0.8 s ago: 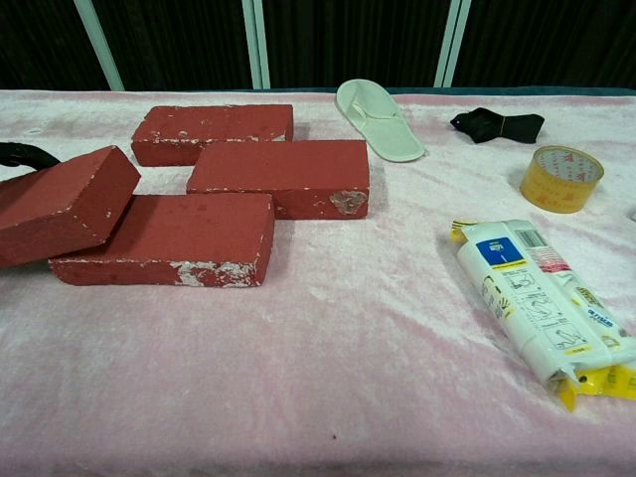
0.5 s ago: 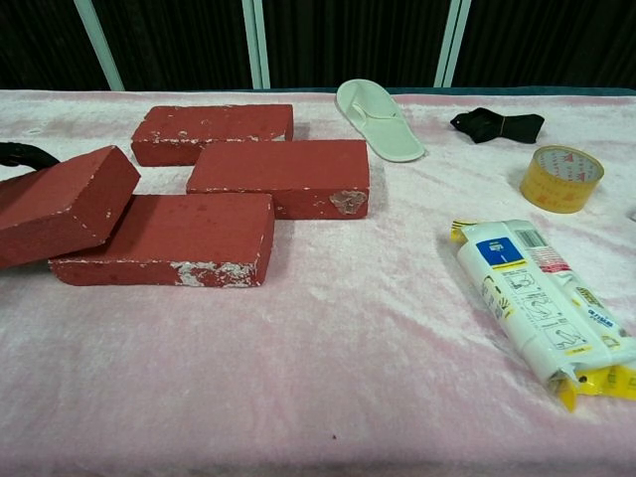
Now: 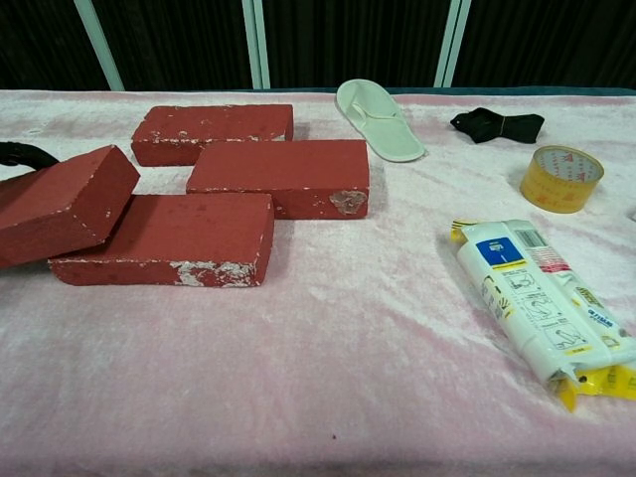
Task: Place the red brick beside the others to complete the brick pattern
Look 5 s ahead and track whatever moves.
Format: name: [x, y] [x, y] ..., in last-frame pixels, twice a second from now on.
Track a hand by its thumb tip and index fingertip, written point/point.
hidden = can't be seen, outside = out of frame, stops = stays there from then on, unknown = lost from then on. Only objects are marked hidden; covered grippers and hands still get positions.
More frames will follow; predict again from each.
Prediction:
red brick: [24, 215] [22, 210] [17, 145] [28, 93] [56, 105] [83, 132] [93, 146] [92, 151] [89, 154] [89, 160] [101, 176]
five-fingered robot hand: [0, 248]/[63, 169] [0, 243]/[60, 165] [0, 175]/[52, 98] [5, 123]/[60, 50] [31, 133]/[89, 68] [65, 158]/[120, 97] [75, 171]/[130, 110] [75, 176]/[130, 116] [72, 180]/[128, 120] [71, 184]/[126, 123] [71, 186]/[128, 122]

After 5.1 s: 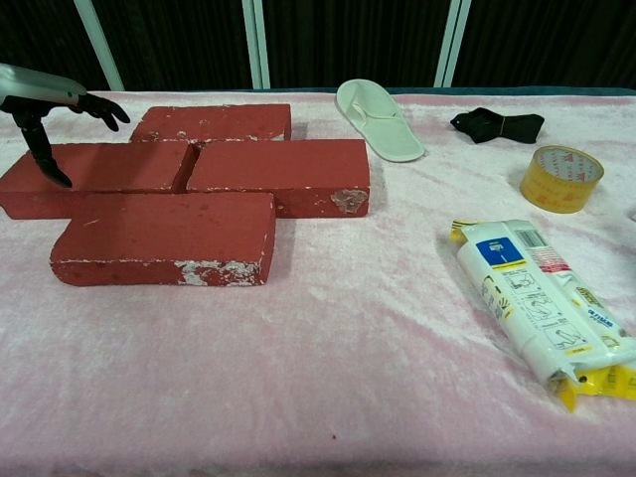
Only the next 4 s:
five-fingered robot hand: [72, 186]/[129, 122] [28, 156]/[75, 94] outside outside [0, 212]/[16, 169] [0, 212]/[24, 169] [0, 207]/[22, 163] [0, 189]/[1, 140] outside

